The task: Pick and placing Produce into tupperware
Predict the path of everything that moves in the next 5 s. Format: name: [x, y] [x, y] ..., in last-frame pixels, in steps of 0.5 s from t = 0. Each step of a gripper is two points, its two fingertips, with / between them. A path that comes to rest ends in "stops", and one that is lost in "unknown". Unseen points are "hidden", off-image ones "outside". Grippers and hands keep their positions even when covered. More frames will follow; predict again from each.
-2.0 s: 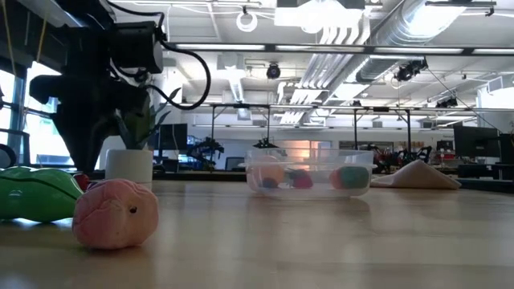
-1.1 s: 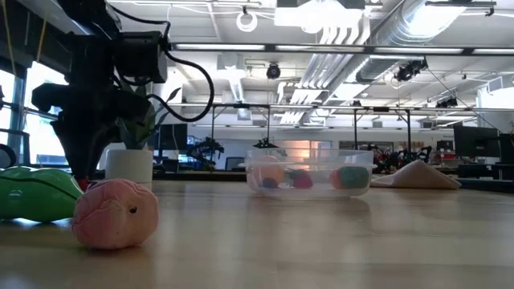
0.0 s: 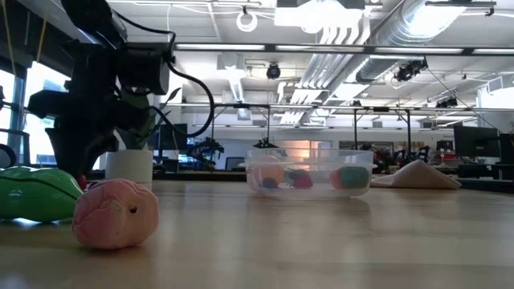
red toy strawberry: [81, 184] [81, 184] [82, 184] [83, 184] [95, 175] [145, 138] hidden [308, 96] [286, 155] [273, 164] [272, 168]
black robot gripper: [71, 186]/[81, 189] [76, 188]/[82, 189] [80, 188]/[84, 190] [82, 189]/[85, 190] [94, 179]/[98, 181] [142, 142]/[148, 143] outside [304, 103]/[311, 102] [283, 160]/[291, 160] [269, 168]/[276, 169] [268, 170]/[275, 171]

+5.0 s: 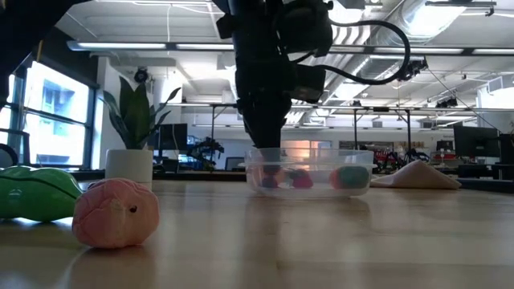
red toy strawberry: [272, 168] [276, 175] [278, 181] stops
black robot gripper: [268, 170]/[275, 171] [267, 149]/[273, 152] [238, 124]/[244, 127] [168, 136]/[178, 138] [97, 148]/[112, 149] [119, 161]/[136, 159] [114, 162]/[128, 160] [113, 172]/[124, 171] [111, 182]/[119, 182] [110, 187]/[118, 188] [106, 190]/[114, 191]

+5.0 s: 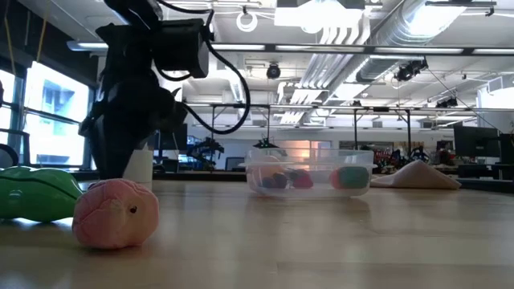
dark red toy berry: hidden hidden hidden hidden hidden hidden hidden [186, 136] [275, 60] [305, 80] [292, 142]
black robot gripper: [106, 190]/[114, 191] [102, 192]/[111, 193] [104, 192]/[113, 194] [103, 195]/[113, 197] [103, 197]/[112, 198] [115, 188]/[124, 189] [145, 166]/[154, 167] [175, 145]/[184, 145] [271, 64]/[280, 63] [301, 85]/[311, 83] [288, 147]/[298, 146]

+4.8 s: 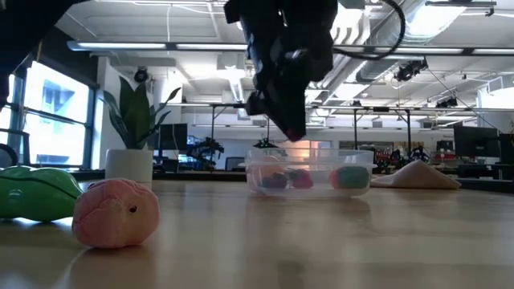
red toy strawberry: [278, 181] [277, 181] [274, 181] [265, 181] [261, 181] stops
dark red toy berry: [295, 134] [288, 154] [282, 166] [275, 166] [271, 166] [272, 172] [275, 182] stops
clear plastic tupperware: [309, 173] [309, 173] [307, 173] [301, 173] stops
black robot gripper: [291, 139]/[301, 138] [284, 158]/[294, 159] [277, 170]/[286, 171] [270, 170]/[280, 170] [266, 170]/[276, 171] [264, 170]/[274, 171] [263, 163]/[273, 166] [253, 134]/[261, 133] [219, 107]/[225, 102] [158, 126]/[164, 125] [94, 152]/[112, 152]

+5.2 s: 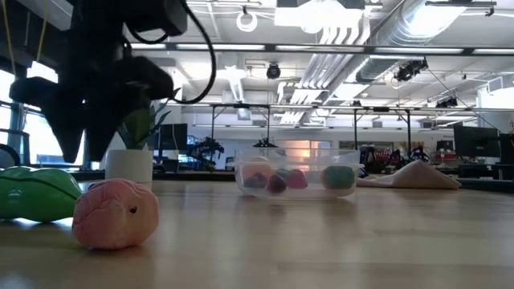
red toy berry: [93, 191] [93, 191] [93, 191] [93, 191] [93, 191] [93, 191] [90, 191] [129, 167] [169, 142] [271, 57] [269, 122]
black robot gripper: [69, 163]/[95, 161] [89, 160]/[121, 156] [87, 166]/[125, 162] [68, 183]/[109, 182] [75, 198]/[112, 198] [76, 198]/[110, 198] [80, 198]/[100, 198] [120, 172]/[140, 172] [160, 146]/[180, 145] [267, 64]/[279, 56] [265, 124]/[277, 123]

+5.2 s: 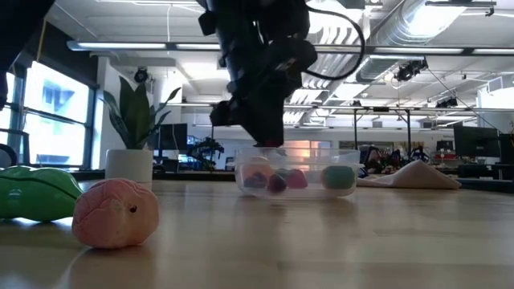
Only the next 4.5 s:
red toy strawberry: [258, 181] [258, 181] [258, 181] [258, 181] [258, 181] [238, 181] [216, 182] stops
dark red toy berry: [276, 184] [276, 184] [276, 184] [276, 184] [276, 184] [254, 184] [232, 185] stops
red toy berry: [269, 148] [259, 157] [254, 160] [252, 161] [251, 161] [239, 166] [226, 174] [226, 179] stops
clear plastic tupperware: [297, 173] [297, 173] [297, 173] [297, 173] [297, 173] [278, 173] [257, 173] stops
black robot gripper: [263, 148]/[276, 149] [254, 159]/[265, 161] [248, 163]/[260, 164] [246, 164]/[258, 166] [245, 165]/[258, 166] [230, 166]/[244, 168] [218, 163]/[233, 164] [221, 121]/[235, 118] [194, 45]/[202, 42] [112, 53]/[121, 52]

